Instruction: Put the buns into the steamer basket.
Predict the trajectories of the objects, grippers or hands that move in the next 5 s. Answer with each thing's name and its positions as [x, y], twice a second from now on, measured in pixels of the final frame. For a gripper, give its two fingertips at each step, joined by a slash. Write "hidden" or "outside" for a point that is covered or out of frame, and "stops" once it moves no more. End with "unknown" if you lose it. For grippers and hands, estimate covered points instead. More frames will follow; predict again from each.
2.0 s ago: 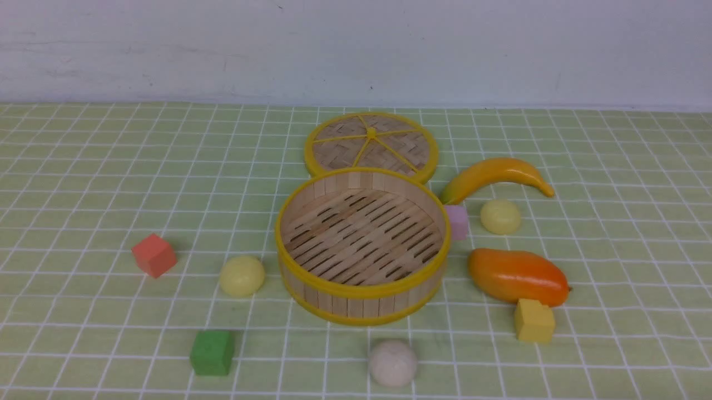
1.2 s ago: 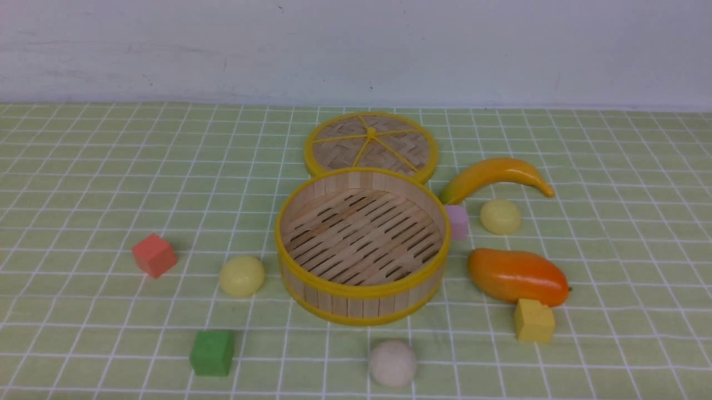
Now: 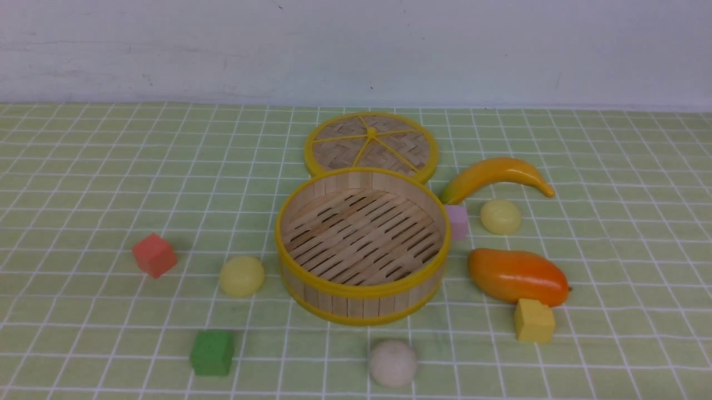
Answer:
yellow bun: [241, 276] [241, 276] [241, 276] [241, 276] [242, 276] [243, 277] [270, 203] [313, 235] [322, 248] stops
robot's left gripper: outside [127, 248]/[140, 242] [235, 251]/[249, 248] [247, 255]/[261, 253] [237, 257]/[261, 255] [249, 265]/[255, 264] [269, 186]/[269, 186] [332, 227]/[334, 227] [297, 206]/[328, 203] [163, 43]/[169, 42] outside

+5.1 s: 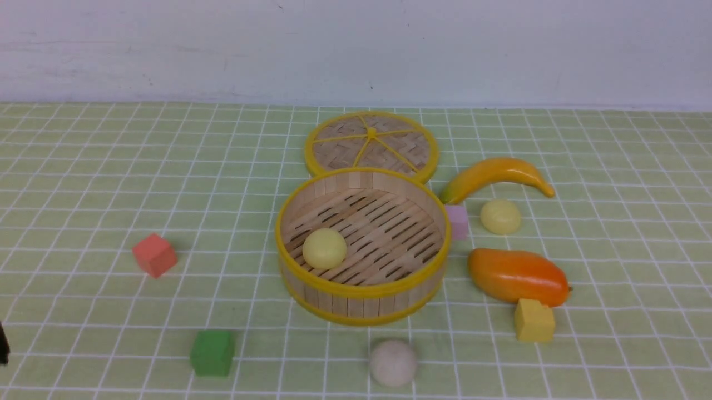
white bun: [393, 363] [393, 363] [393, 363] [393, 363] [393, 363] [393, 364] [395, 364] [392, 342] [372, 237] [375, 246] [378, 255]
robot's right gripper: outside outside [641, 187]/[669, 187] [495, 296]/[518, 286] [399, 357]/[420, 344] [375, 363]/[396, 353] [376, 364]/[393, 354] [391, 352]/[392, 351] [366, 227]/[367, 226] [370, 254]/[390, 245] [422, 185]/[465, 176]

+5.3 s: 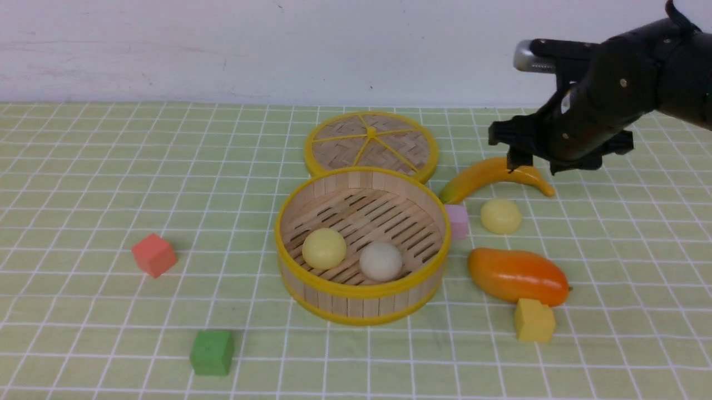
yellow bun: [501, 216] [501, 216] [501, 216] [500, 217] [496, 180] [415, 196] [390, 219] stops
robot's right gripper: [509, 162]/[548, 165] [500, 183]/[533, 185] [498, 203]/[517, 205] [505, 208]/[506, 208] [509, 165]/[510, 165] [410, 176]/[411, 176] [378, 197]/[399, 198] [515, 119]/[542, 114] outside outside outside

